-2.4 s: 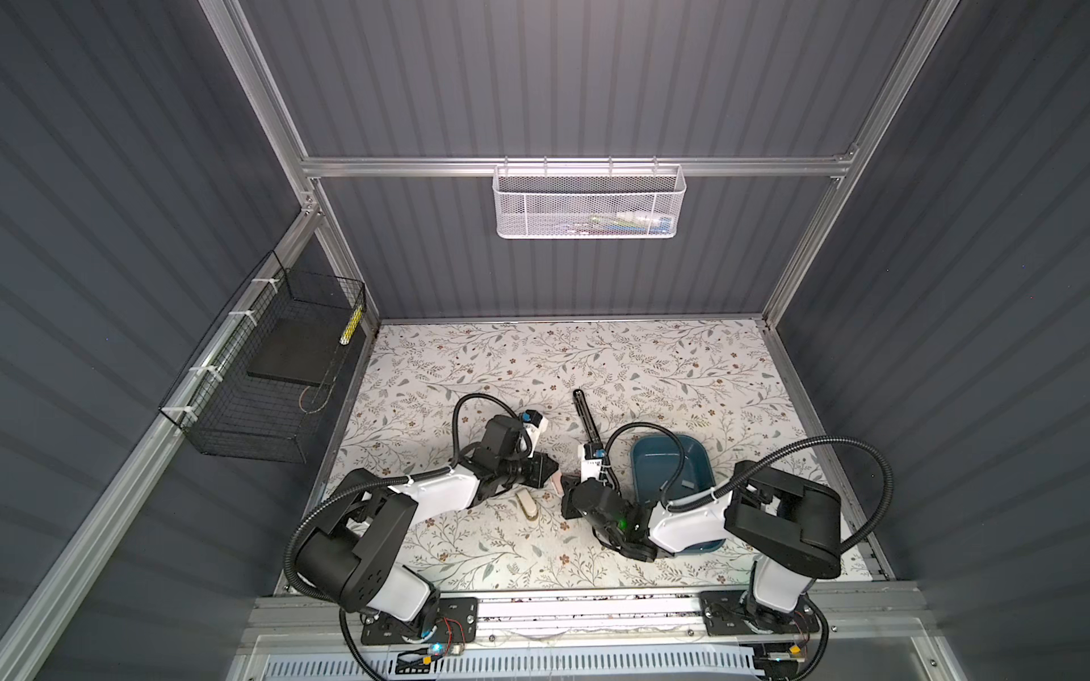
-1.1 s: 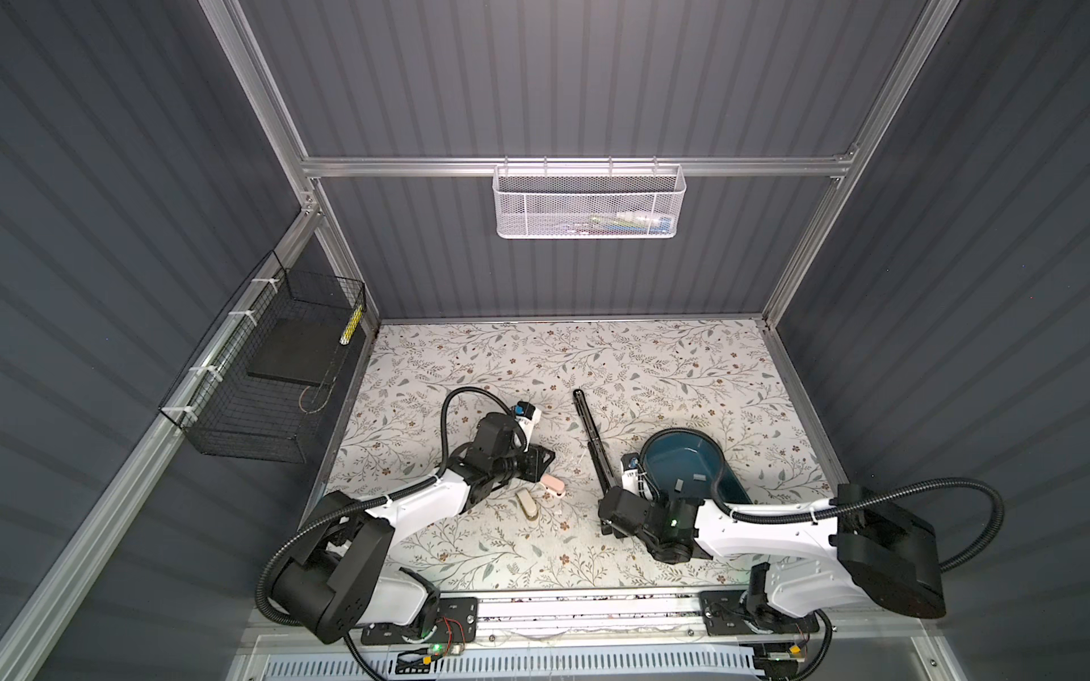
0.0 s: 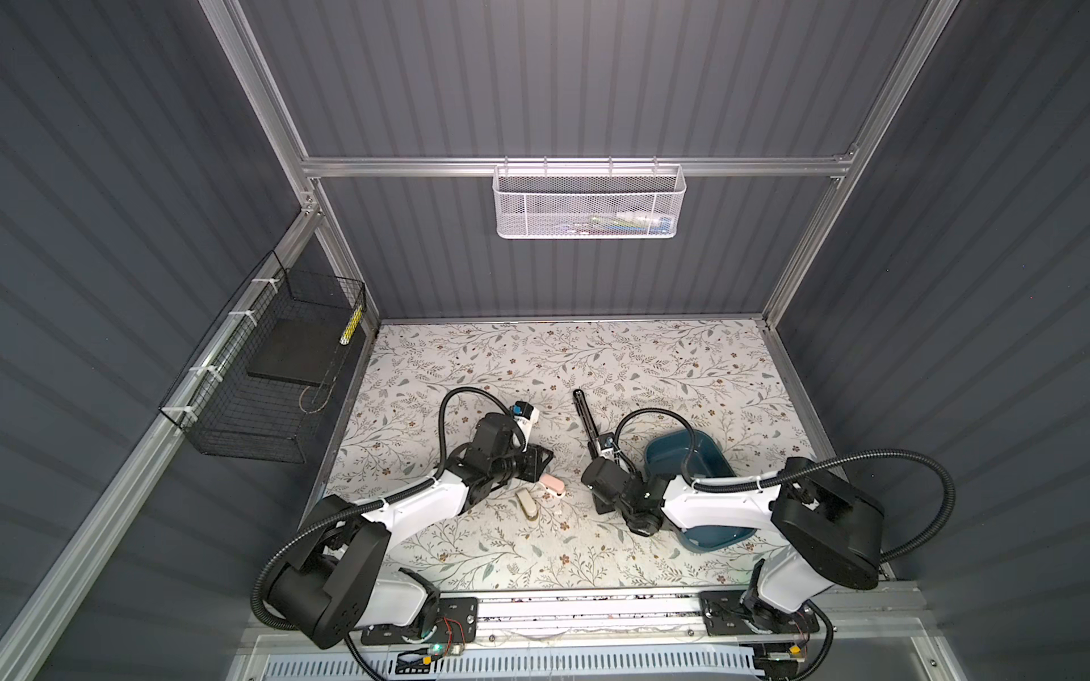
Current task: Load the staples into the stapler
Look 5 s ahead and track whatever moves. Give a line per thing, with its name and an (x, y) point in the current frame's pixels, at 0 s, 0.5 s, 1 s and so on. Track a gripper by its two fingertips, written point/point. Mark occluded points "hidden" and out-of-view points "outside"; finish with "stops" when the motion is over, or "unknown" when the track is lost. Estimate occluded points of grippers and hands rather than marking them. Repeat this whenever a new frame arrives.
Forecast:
black stapler: (594, 443) (586, 443) (569, 461) (569, 460) (569, 460) (569, 460) (570, 461) (571, 464) (573, 469) (574, 476) (576, 478)
robot's left gripper: (544, 453)/(553, 456) (527, 440)/(549, 441) (537, 425)/(558, 418) (545, 433)/(566, 425) (549, 425)/(569, 415) (547, 419)/(563, 406) (546, 419)/(560, 408) (555, 414)/(570, 410) (559, 419)/(578, 422) (564, 417)/(584, 424) (569, 423)/(589, 432)
robot's right gripper: (597, 482)/(614, 478) (596, 480)/(603, 478) (582, 489)/(588, 486) (583, 489)/(589, 486) (583, 489)/(589, 486) (583, 490)/(588, 487) (585, 492)/(590, 489) (584, 494)/(589, 490) stops

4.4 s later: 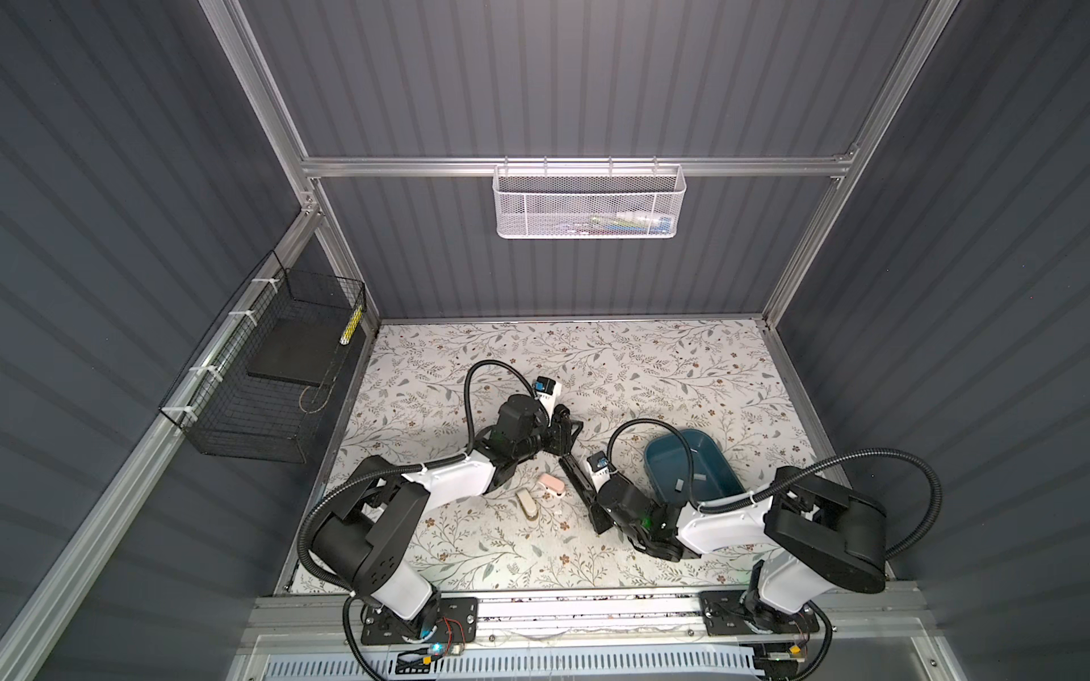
robot's left gripper: (563, 420)/(583, 426) (569, 422)/(589, 431) (569, 424)/(590, 434) (577, 434)/(597, 447) (577, 440)/(596, 454) (580, 443)/(599, 458) (583, 446)/(602, 460) (583, 446)/(602, 461) (583, 450)/(606, 469) (583, 455)/(612, 479) (557, 443)/(587, 458)
robot's right gripper: (585, 493)/(590, 490) (581, 497)/(588, 493) (586, 497)/(605, 487) (599, 492)/(619, 482) (599, 504)/(617, 495) (603, 504)/(621, 495) (597, 500)/(613, 494) (602, 491)/(619, 486) (602, 499)/(614, 497) (602, 502)/(614, 499) (596, 482)/(609, 479)

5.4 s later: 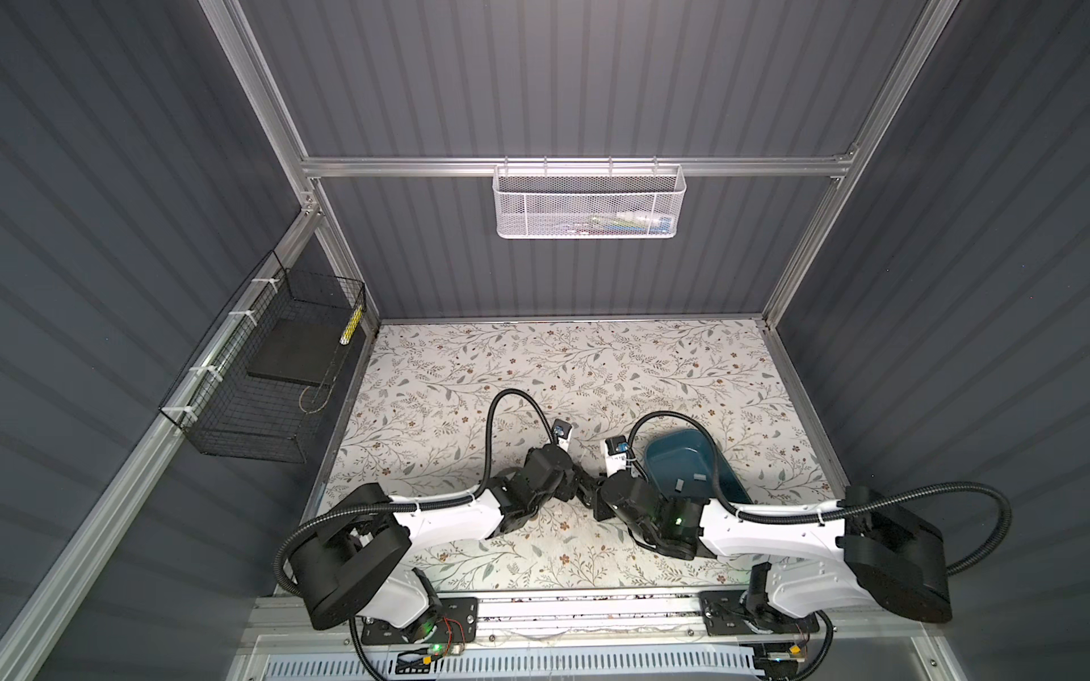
robot's left gripper: (552, 454)/(580, 466) (559, 465)/(585, 478) (559, 461)/(585, 474) (560, 462)/(586, 474) (559, 466)/(585, 477) (553, 453)/(582, 464) (464, 404)/(511, 397) (407, 432)/(451, 419) (412, 428)/(455, 420) (418, 418)/(459, 413) (419, 416)/(460, 411)
robot's right gripper: (587, 479)/(599, 476) (585, 482)/(595, 480) (584, 478)/(593, 477) (585, 480)/(592, 480) (583, 485)/(590, 486) (582, 474)/(609, 471) (642, 412)/(692, 415) (736, 404)/(785, 419) (734, 408)/(779, 421) (717, 407)/(759, 415) (717, 401)/(759, 409)

